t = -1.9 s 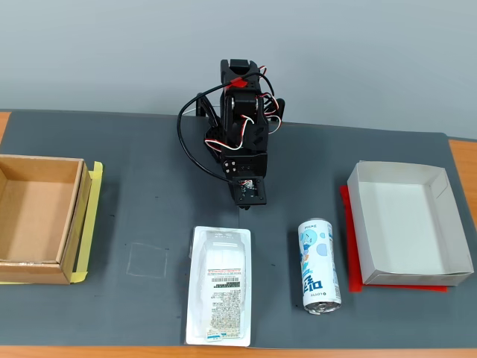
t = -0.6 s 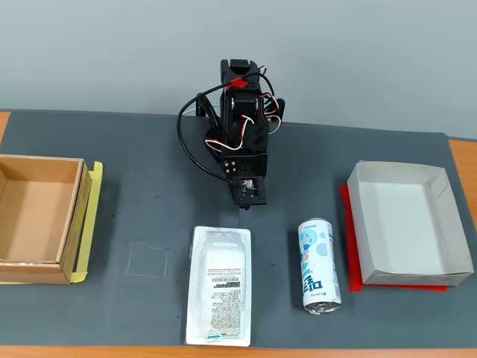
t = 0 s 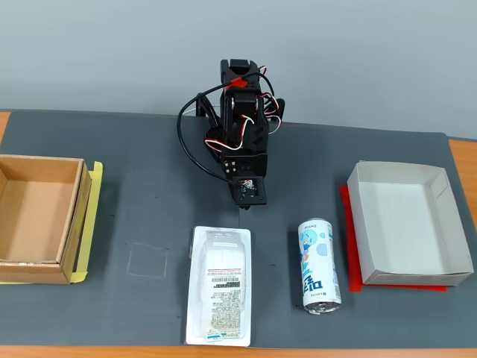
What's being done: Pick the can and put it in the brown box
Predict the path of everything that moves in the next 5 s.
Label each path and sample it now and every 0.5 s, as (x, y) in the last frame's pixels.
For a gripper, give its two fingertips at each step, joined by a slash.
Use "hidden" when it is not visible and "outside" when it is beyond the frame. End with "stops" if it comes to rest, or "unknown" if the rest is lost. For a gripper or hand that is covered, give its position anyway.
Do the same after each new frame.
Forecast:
gripper: (244, 210)/(244, 210) (244, 210)/(244, 210) (245, 208)/(245, 208) (253, 207)/(253, 207) (259, 215)/(259, 215) (313, 230)/(313, 230) (324, 249)/(324, 249) (333, 257)/(291, 260) (339, 266)/(291, 266) (343, 273)/(297, 275) (341, 273)/(297, 275)

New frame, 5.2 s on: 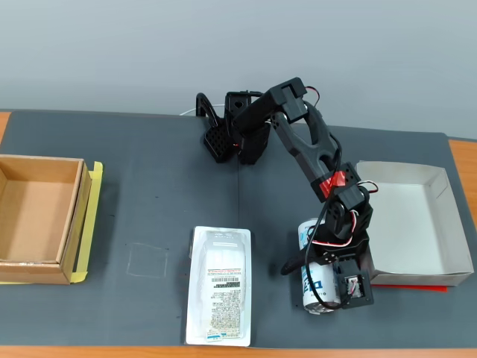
white and blue drink can: (320, 266) (325, 267) (329, 269) (319, 254) (239, 213) (116, 162) (34, 155) (11, 161) (13, 183) (13, 203) (8, 220)
gripper: (339, 273)/(296, 274) (338, 274)/(309, 275) (341, 275)/(323, 276) (342, 263)/(324, 267) (264, 229)/(243, 230) (120, 171)/(99, 161) (34, 170)/(14, 158) (15, 176)/outside (23, 199)/(3, 191) (26, 203)/(2, 192) (39, 204)/outside

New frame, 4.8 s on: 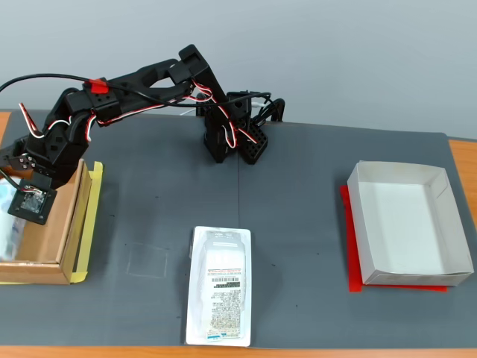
gripper: (27, 202)/outside (55, 200)/(45, 193) (130, 172)/(128, 171) (192, 187)/(190, 186) (224, 216)/(223, 216) (244, 210)/(243, 210) stops

